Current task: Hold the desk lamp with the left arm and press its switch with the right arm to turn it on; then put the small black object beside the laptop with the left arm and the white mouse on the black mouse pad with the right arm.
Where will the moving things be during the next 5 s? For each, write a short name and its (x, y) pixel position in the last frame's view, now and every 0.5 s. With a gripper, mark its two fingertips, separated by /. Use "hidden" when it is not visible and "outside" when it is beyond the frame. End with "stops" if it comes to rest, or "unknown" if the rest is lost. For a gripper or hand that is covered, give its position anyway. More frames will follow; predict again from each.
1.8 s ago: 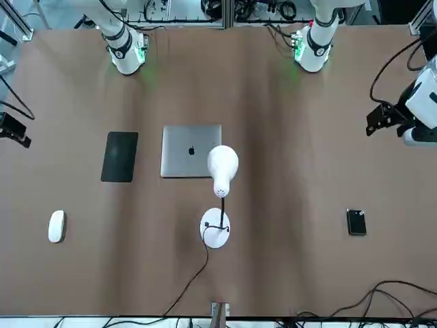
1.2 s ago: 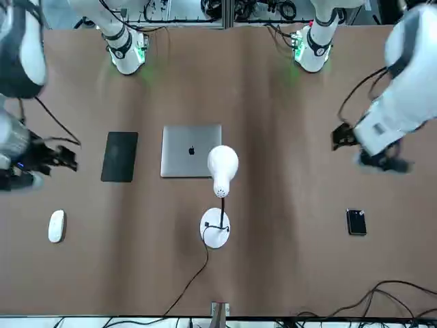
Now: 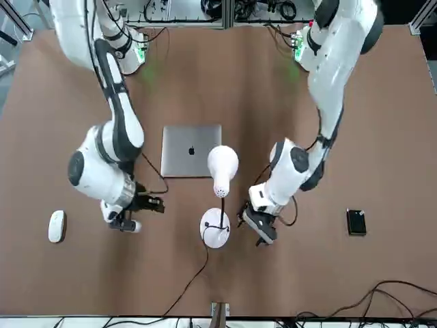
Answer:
left gripper: (163, 213)/(165, 206) (184, 214)/(186, 208) (203, 219)/(204, 214) (205, 224)/(206, 219) (204, 227)/(205, 222) (205, 224)/(206, 219) (206, 223)/(208, 219) (207, 224)/(208, 220) (207, 226)/(208, 221) (207, 230)/(208, 226) (206, 231)/(208, 226)
right gripper: (257, 247)/(238, 227) (238, 243)/(224, 220) (235, 244)/(221, 220) (231, 242)/(219, 220) (226, 239)/(218, 222) (223, 237)/(218, 226) stops

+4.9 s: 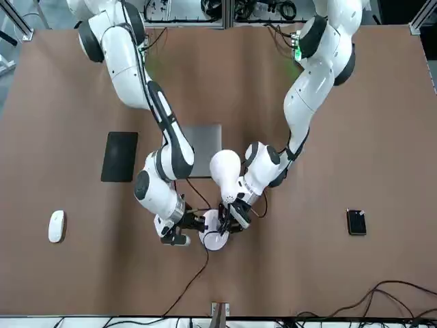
left gripper: (206, 230)/(208, 226) (206, 232)/(208, 228) (206, 232)/(208, 227) (207, 230)/(208, 225) (207, 227)/(209, 223) (210, 223)/(212, 219) (205, 221)/(207, 217) (174, 228)/(176, 222) (130, 234)/(132, 227) (87, 239)/(88, 231) (73, 237)/(74, 228)
right gripper: (222, 235)/(219, 229) (222, 235)/(219, 229) (222, 235)/(219, 229) (222, 235)/(219, 229) (222, 235)/(219, 229) (222, 235)/(219, 229) (222, 235)/(218, 228) (228, 233)/(221, 222) (242, 226)/(232, 212) (257, 219)/(242, 202) (282, 212)/(272, 197)

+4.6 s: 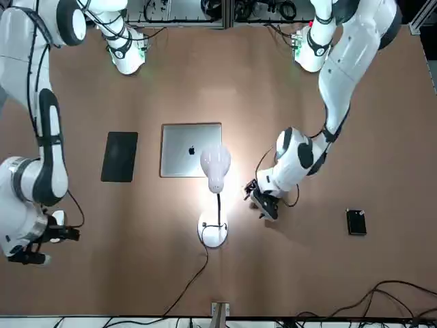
white computer mouse: (57, 226) (57, 226) (57, 226) (57, 226) (59, 227) (60, 227) (72, 214) (93, 183) (106, 166) (115, 162) (117, 161)
small black rectangular device: (356, 222) (356, 222) (356, 222) (356, 222) (356, 222) (356, 222) (356, 222) (358, 223) (356, 220) (327, 194) (283, 169)
left gripper: (78, 241)/(79, 232) (72, 236)/(73, 227) (66, 231)/(67, 221) (61, 227)/(64, 218) (58, 227)/(66, 221) (55, 227)/(68, 223) (66, 215)/(80, 213) (86, 181)/(101, 180) (100, 164)/(114, 162) (109, 160)/(122, 159) (110, 159)/(124, 159)
right gripper: (259, 218)/(244, 200) (288, 210)/(278, 196) (317, 202)/(312, 193) (339, 201)/(335, 195) (350, 211)/(341, 206) (362, 221)/(346, 217) (363, 223)/(346, 219) (365, 224)/(348, 221) (363, 220)/(346, 217) (335, 193)/(318, 191) (290, 167)/(274, 167)

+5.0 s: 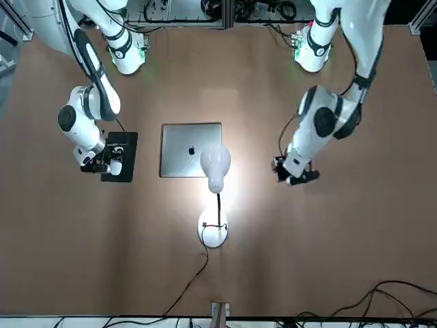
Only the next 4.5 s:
small black rectangular device: (283, 169) (254, 156) (244, 161) (244, 166) stops
left gripper: (110, 159)/(124, 159) (109, 159)/(125, 160) (115, 167)/(117, 157) (59, 161)/(62, 154) (42, 151)/(44, 142) (32, 154)/(35, 146) (40, 164)/(43, 156) (48, 174)/(51, 167) (44, 164)/(47, 156) (44, 164)/(47, 156)
right gripper: (290, 167)/(274, 167) (262, 154)/(246, 154) (252, 161)/(236, 160) (253, 165)/(236, 165) (255, 166)/(236, 167) (265, 163)/(247, 163) (294, 160)/(283, 154) (322, 158)/(319, 146) (361, 131)/(358, 123) (361, 119)/(358, 111)

